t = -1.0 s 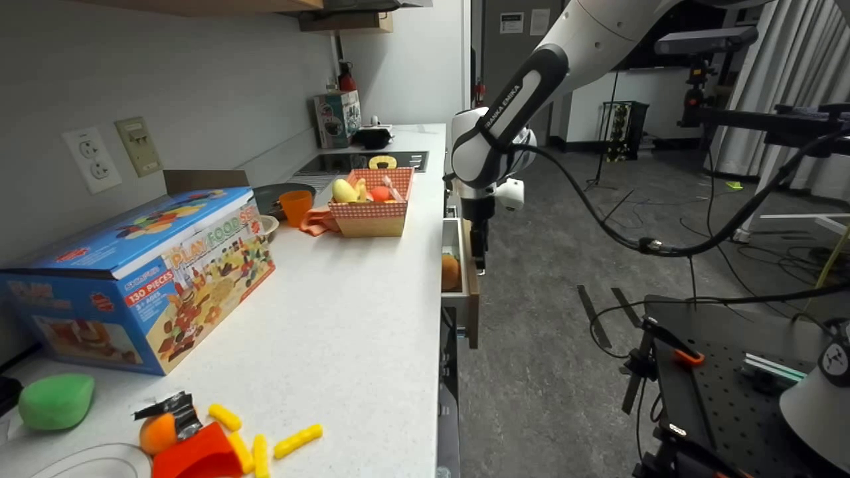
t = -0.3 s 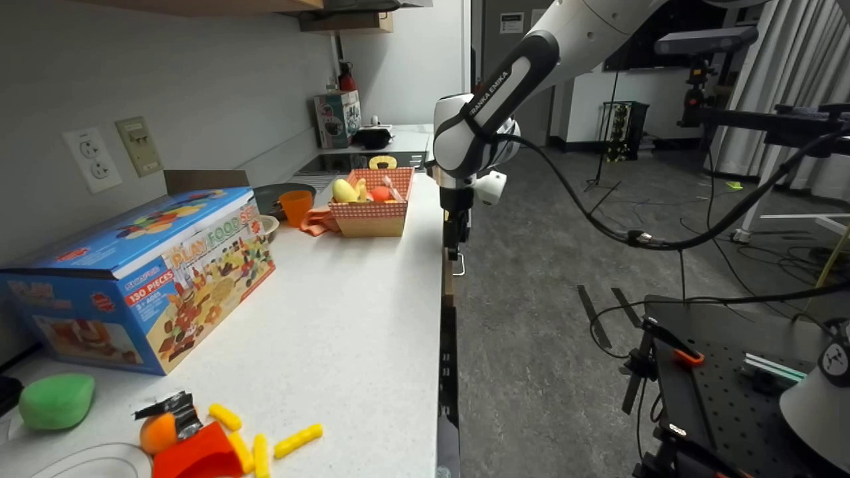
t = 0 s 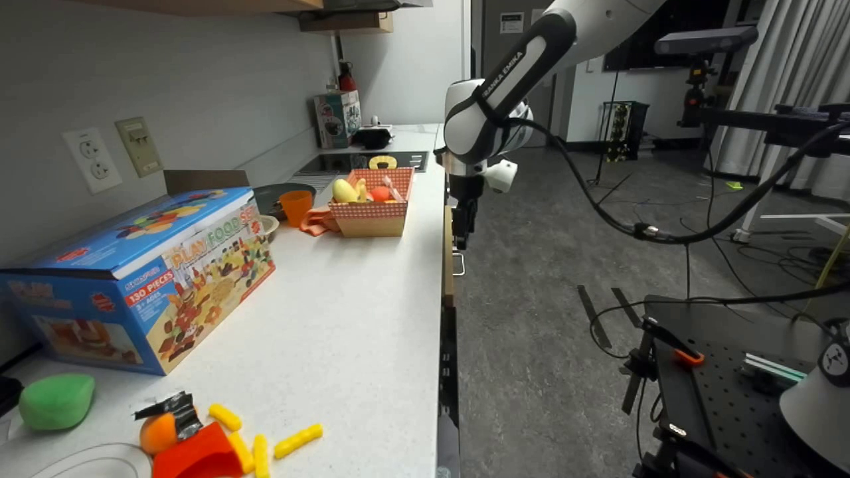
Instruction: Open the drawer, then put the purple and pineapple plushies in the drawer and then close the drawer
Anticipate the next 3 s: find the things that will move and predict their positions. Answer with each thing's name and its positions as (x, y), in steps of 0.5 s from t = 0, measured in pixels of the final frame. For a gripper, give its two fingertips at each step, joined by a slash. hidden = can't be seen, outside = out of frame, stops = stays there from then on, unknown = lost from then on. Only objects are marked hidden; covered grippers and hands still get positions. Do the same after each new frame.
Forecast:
gripper: (470, 231)/(462, 247) (494, 194)/(490, 210) (522, 182)/(520, 199) stops

